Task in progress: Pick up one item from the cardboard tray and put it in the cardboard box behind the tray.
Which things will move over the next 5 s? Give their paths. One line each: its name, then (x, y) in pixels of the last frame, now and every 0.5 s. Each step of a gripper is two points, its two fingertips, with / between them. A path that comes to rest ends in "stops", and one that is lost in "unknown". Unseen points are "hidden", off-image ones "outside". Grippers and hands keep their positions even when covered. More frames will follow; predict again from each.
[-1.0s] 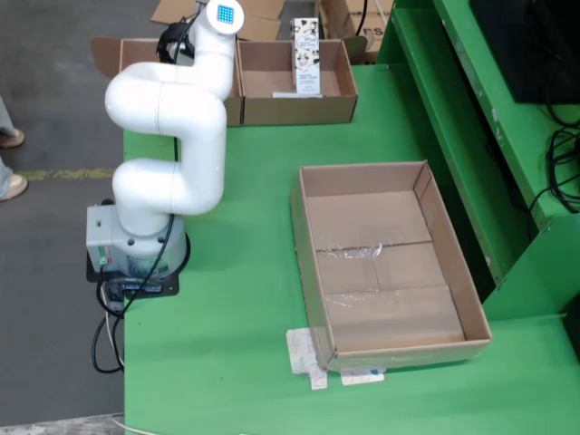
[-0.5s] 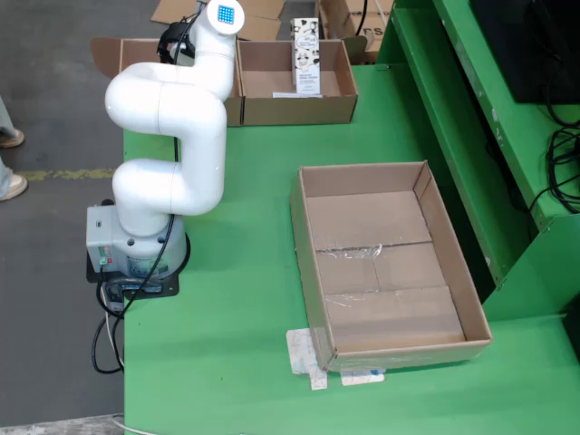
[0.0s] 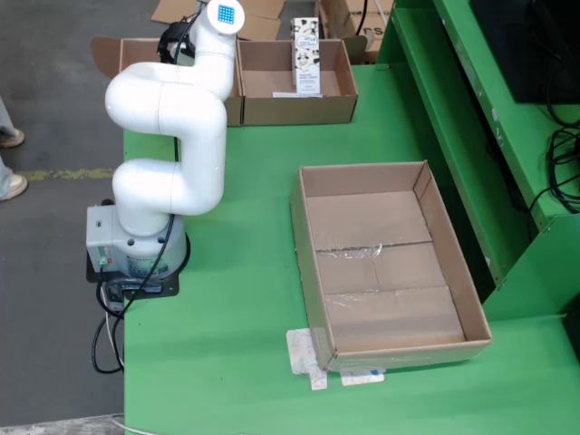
black two-finger gripper: (174, 74)/(196, 83) (174, 74)/(196, 83) (159, 65)/(209, 87) (150, 56)/(221, 89) (150, 56)/(222, 89) (150, 56)/(222, 89) (143, 39)/(218, 72) (135, 17)/(213, 51) outside outside (128, 18)/(211, 33)

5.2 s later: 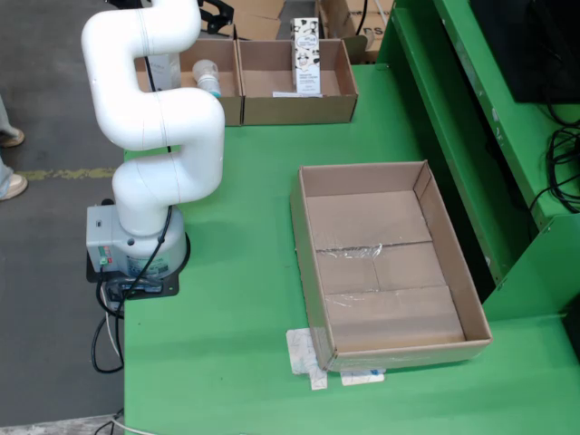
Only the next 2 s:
black two-finger gripper: (128, 18)/(211, 33) (128, 18)/(211, 33) (130, 22)/(214, 37) (144, 43)/(228, 62) (154, 71)/(237, 95)

